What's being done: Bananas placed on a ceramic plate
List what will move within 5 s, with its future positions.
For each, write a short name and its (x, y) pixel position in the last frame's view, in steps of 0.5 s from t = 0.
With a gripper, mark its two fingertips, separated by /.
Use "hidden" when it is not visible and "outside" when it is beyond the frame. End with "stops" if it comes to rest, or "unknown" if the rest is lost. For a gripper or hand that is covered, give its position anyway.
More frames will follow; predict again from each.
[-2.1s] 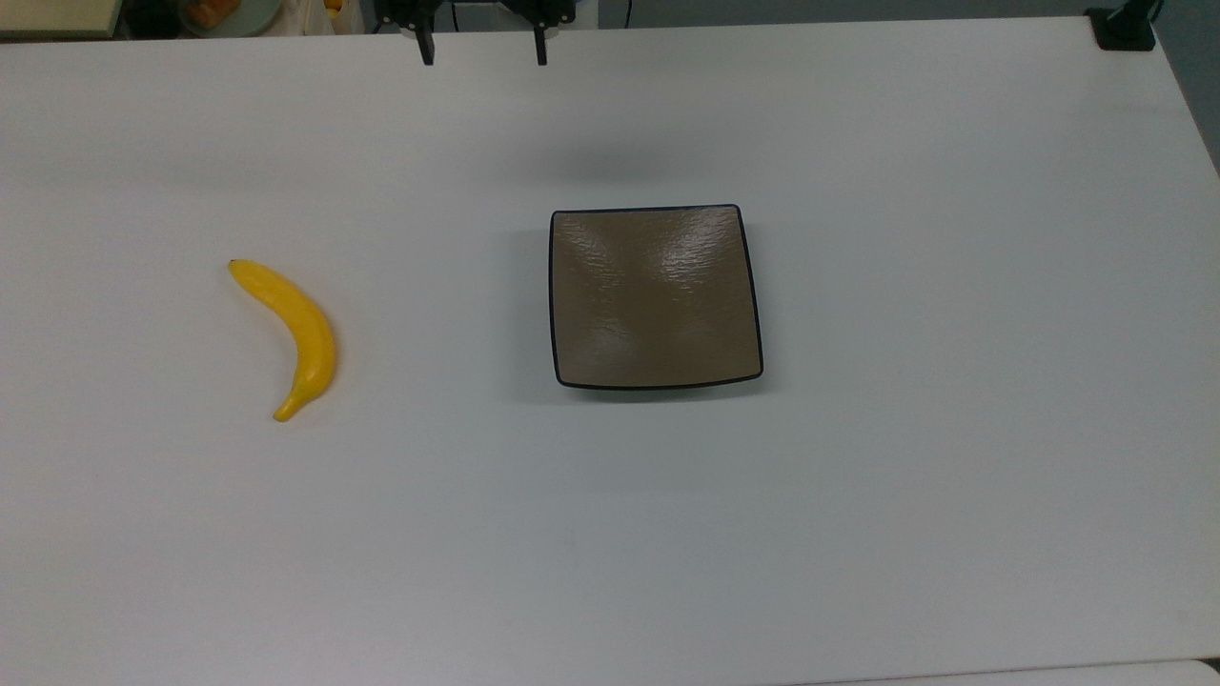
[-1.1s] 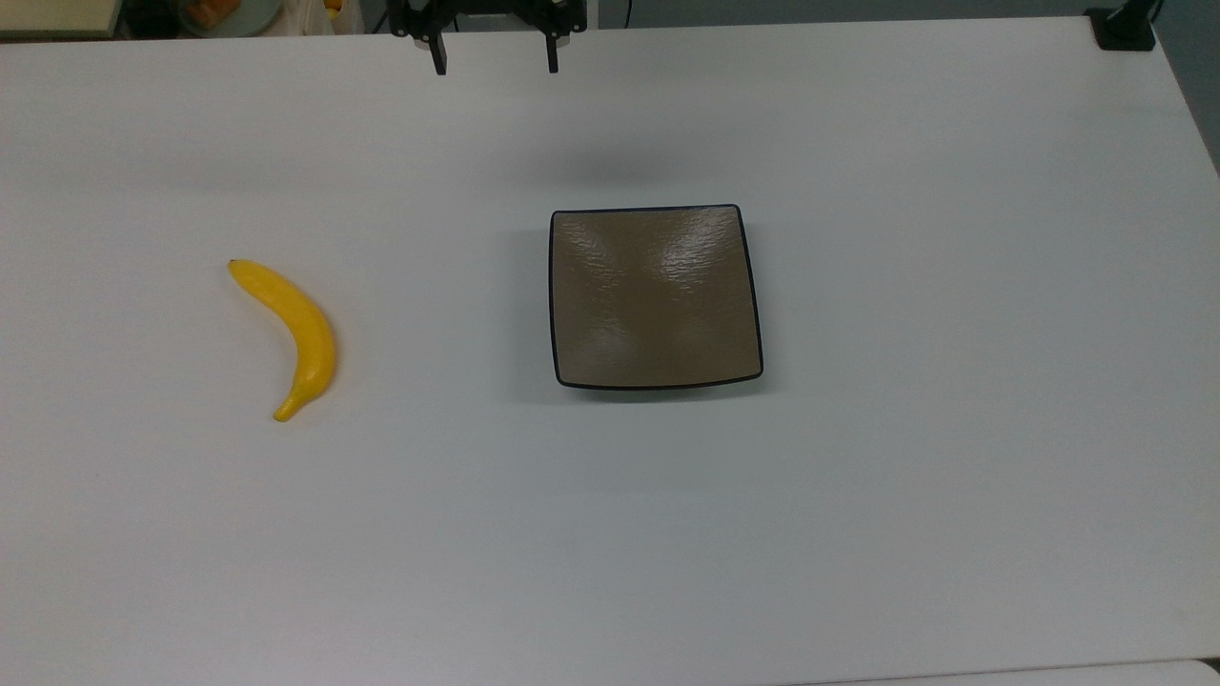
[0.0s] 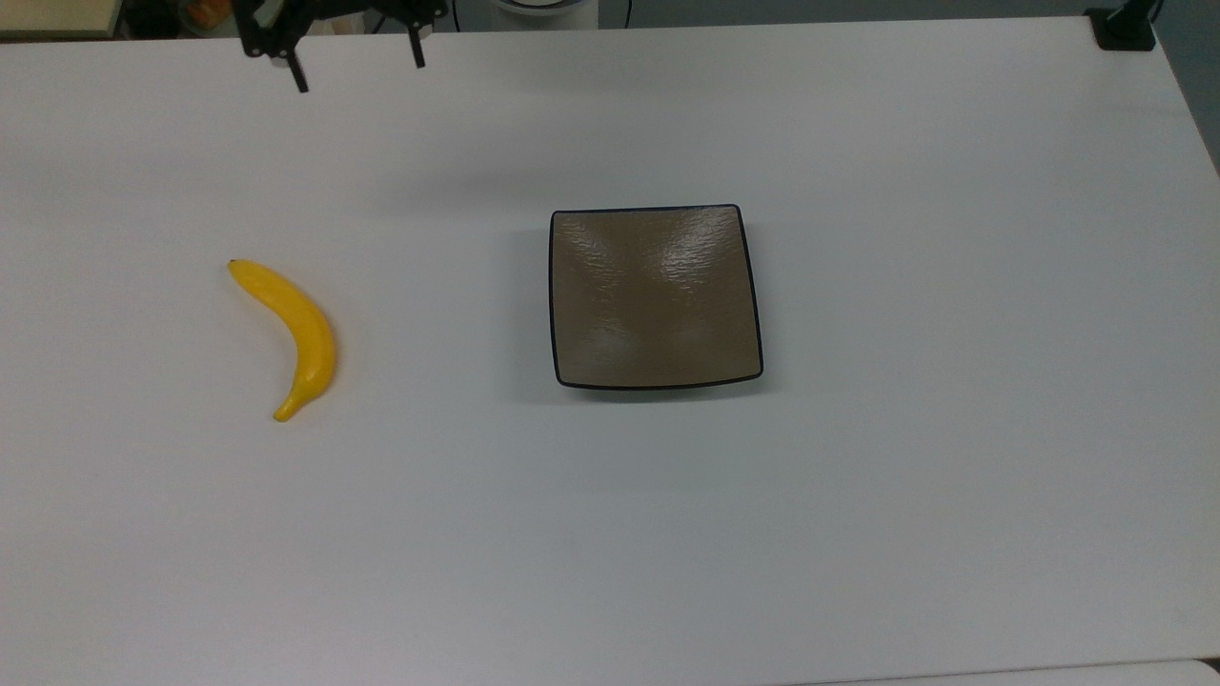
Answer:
yellow banana: (299, 333) (299, 333) (299, 333) (299, 333) (299, 333) (299, 333) (298, 332) (297, 332) (285, 317) (301, 252) (334, 170)
gripper: (306, 85)/(411, 64) (212, 152)/(319, 137) (185, 208)/(285, 191) (182, 270)/(278, 256) (211, 318)/(300, 302) (254, 325)/(336, 306) (291, 328)/(333, 317) (296, 327)/(328, 319) (288, 325)/(321, 316) (282, 241)/(320, 232) (323, 158)/(362, 148)

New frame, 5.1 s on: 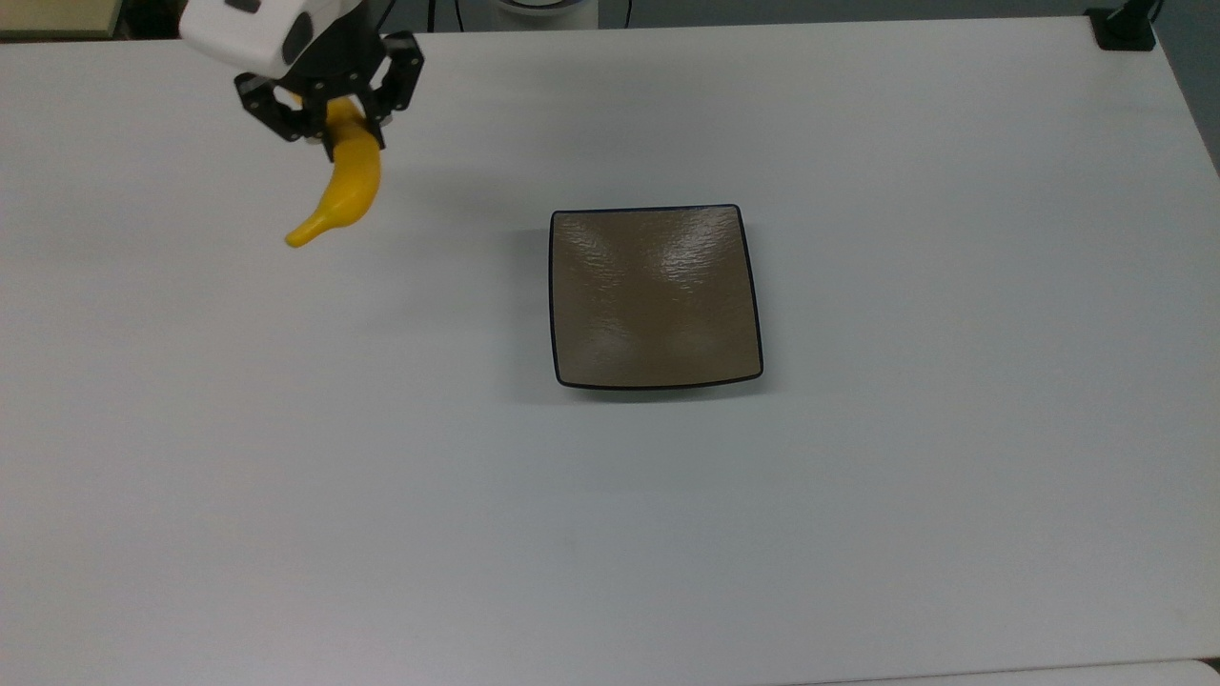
yellow banana: (339, 156) (476, 136) (581, 182) (638, 266) (657, 306) (660, 316) (684, 305) (668, 302) (650, 304) stops
gripper: (335, 151)/(375, 140) (472, 118)/(512, 108) (571, 176)/(608, 166) (633, 261)/(668, 253) (655, 306)/(687, 299) (657, 310)/(690, 302) (636, 312)/(708, 297) (616, 285)/(703, 268) (502, 70)/(603, 65) outside unknown

